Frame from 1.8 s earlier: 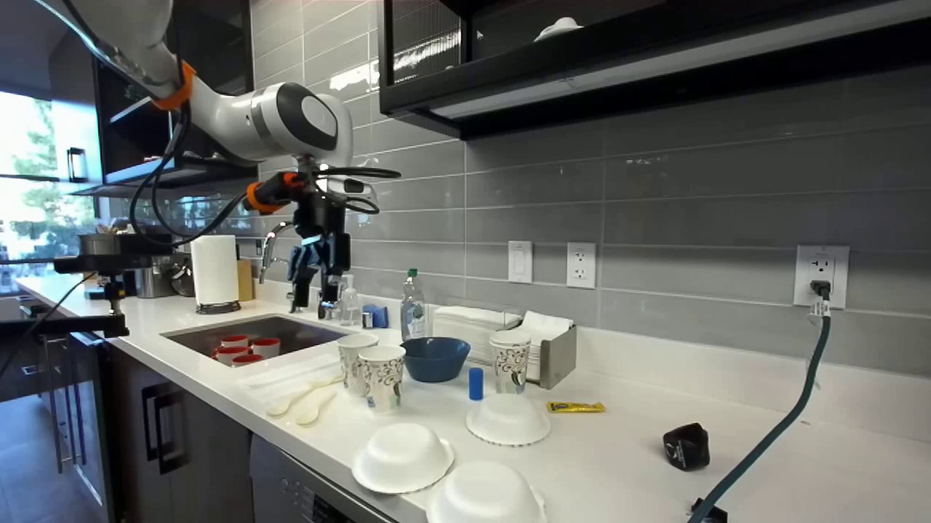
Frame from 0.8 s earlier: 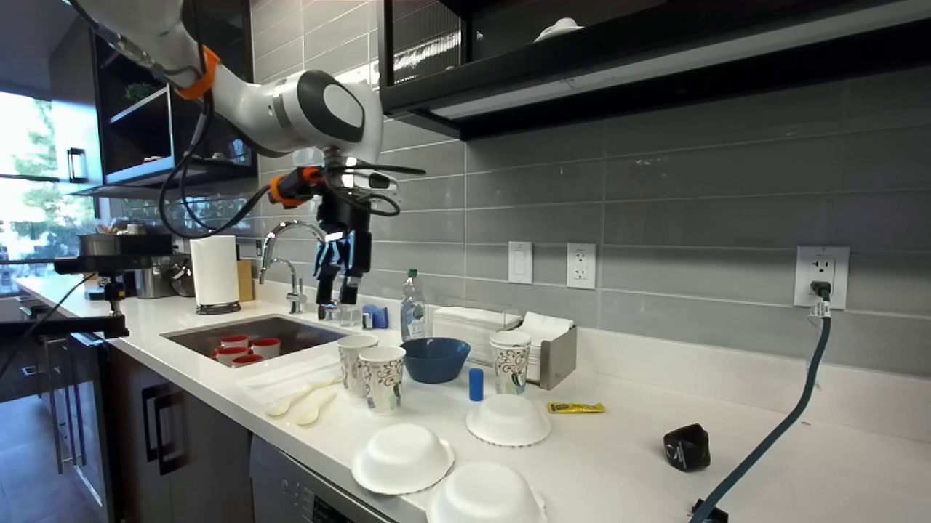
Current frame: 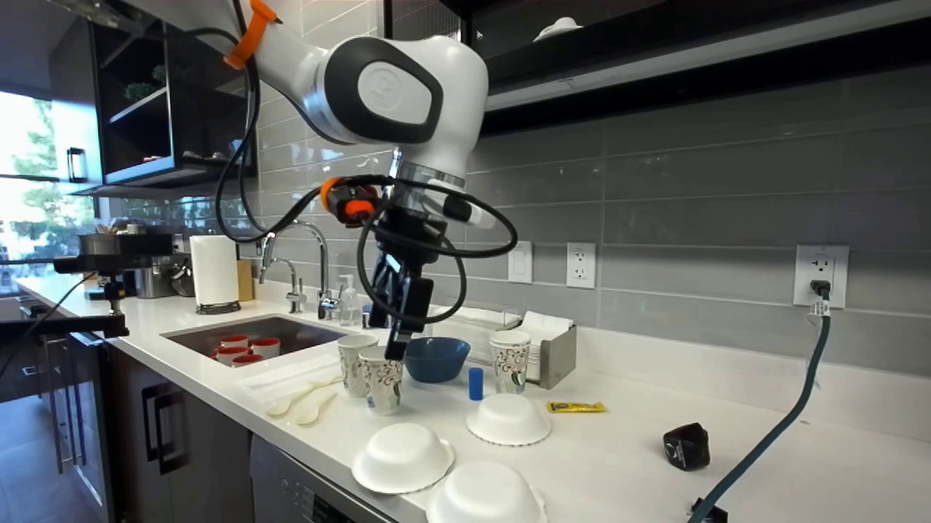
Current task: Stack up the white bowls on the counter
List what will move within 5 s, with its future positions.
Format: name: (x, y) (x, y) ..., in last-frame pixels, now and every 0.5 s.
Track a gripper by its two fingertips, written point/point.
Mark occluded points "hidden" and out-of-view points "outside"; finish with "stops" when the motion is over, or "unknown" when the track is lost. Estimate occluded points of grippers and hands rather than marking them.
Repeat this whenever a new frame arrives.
gripper: (394, 359)/(379, 329) (397, 368)/(383, 335) (407, 431)/(396, 372) (407, 455)/(398, 387) (413, 477)/(402, 402) (440, 520)/(423, 432) outside/(441, 461) outside/(456, 485) outside/(474, 495) outside/(471, 507) outside

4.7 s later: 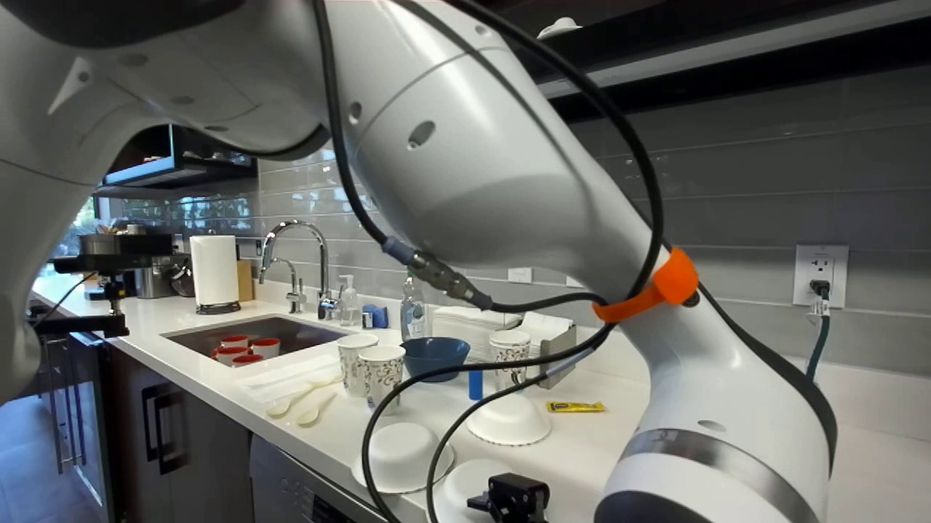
white paper bowl: (486, 503) (486, 500) (486, 500) (486, 500) (486, 499) (486, 497) (487, 496) (487, 486) (486, 464) (485, 427) (485, 390)
gripper: outside/(470, 511) outside outside outside outside outside outside outside (477, 520)/(477, 520) (478, 466)/(478, 465) (482, 422)/(482, 422)

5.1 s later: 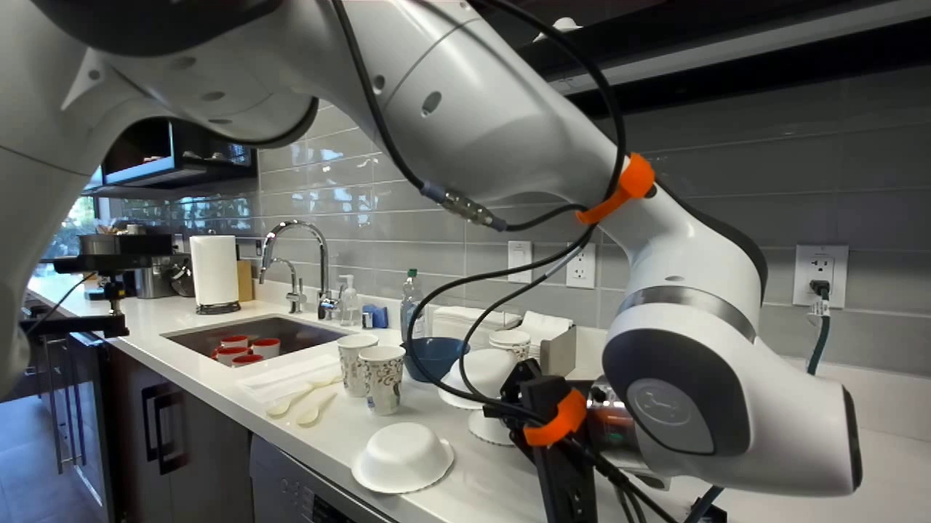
white paper bowl: (484, 381) (489, 381) (489, 381) (496, 389) (499, 393) (503, 395) (505, 396) (506, 402) (508, 414) stops
gripper: (485, 416)/(485, 415) (488, 412)/(488, 411) (488, 412)/(488, 412) (497, 416)/(497, 415) (495, 415)/(495, 415) (502, 417)/(502, 417) (502, 414)/(502, 414) (502, 417)/(502, 417) (503, 427)/(501, 406) (514, 449)/(509, 396) (517, 458)/(510, 396)

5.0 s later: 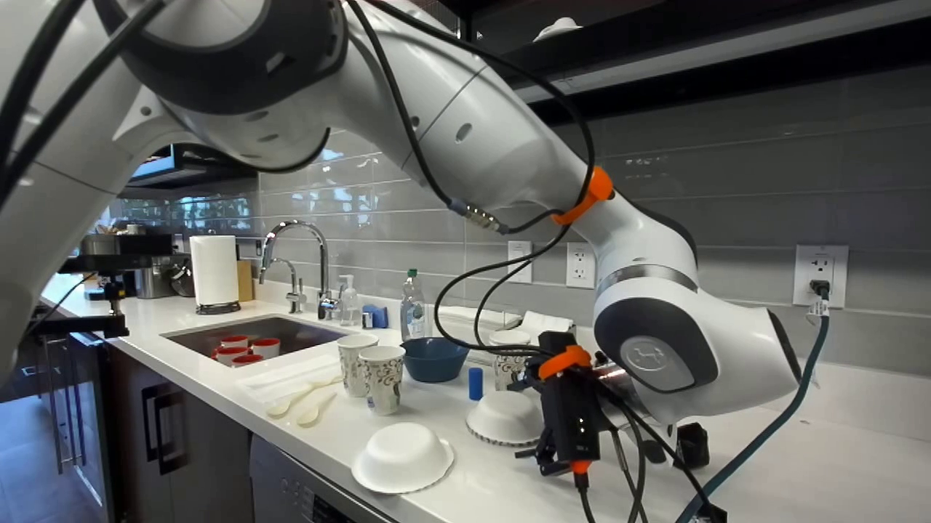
gripper: (517, 458)/(510, 396) (509, 480)/(505, 414) (468, 486)/(470, 415) (434, 504)/(444, 428) (422, 515)/(432, 437) (405, 522)/(420, 444) outside/(400, 459) outside/(393, 459) outside/(393, 459) outside/(389, 460) outside/(383, 458)

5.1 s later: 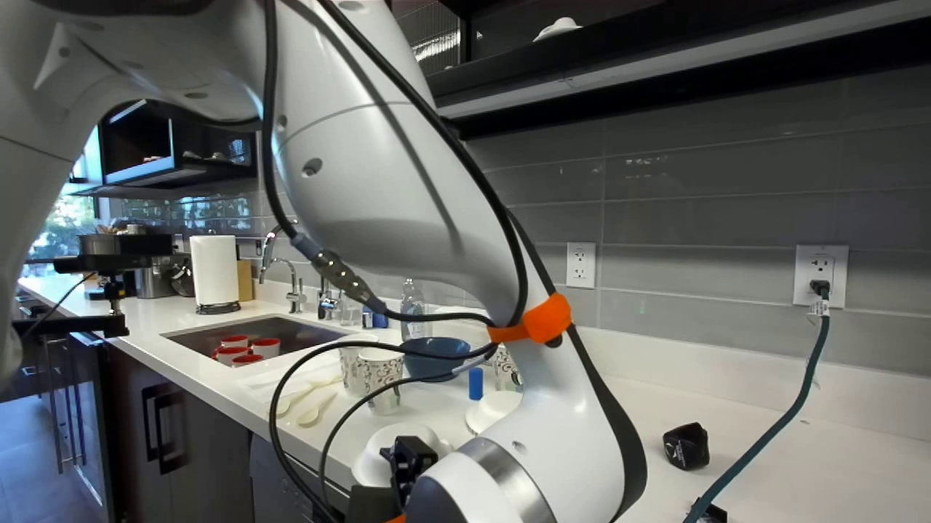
gripper: outside/(382, 459) outside/(374, 458) (357, 515)/(367, 466) (360, 495)/(363, 479) (363, 489)/(363, 487) (361, 505)/(369, 466) outside/(375, 456) (363, 506)/(370, 474) (369, 487)/(369, 487) stops

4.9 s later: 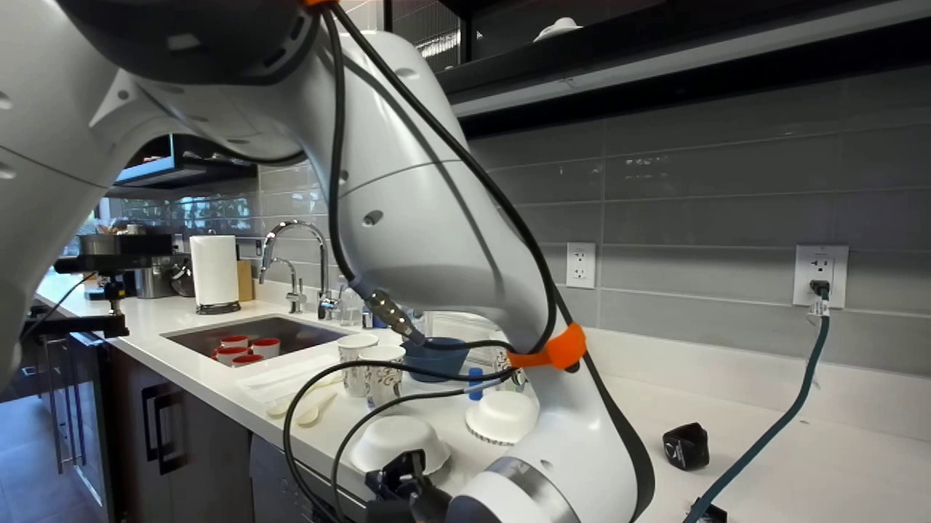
white paper bowl: (400, 450) (405, 420) (432, 402) (464, 388) (492, 375) hidden hidden hidden hidden hidden hidden
gripper: (367, 481)/(367, 481) (370, 463)/(370, 462) (392, 388)/(392, 387) (440, 367)/(440, 367) (477, 384)/(477, 383) (480, 393)/(480, 393) (484, 400)/(484, 399) (484, 409)/(484, 409) (483, 417)/(483, 417) (490, 440)/(490, 439) (486, 458)/(490, 426)

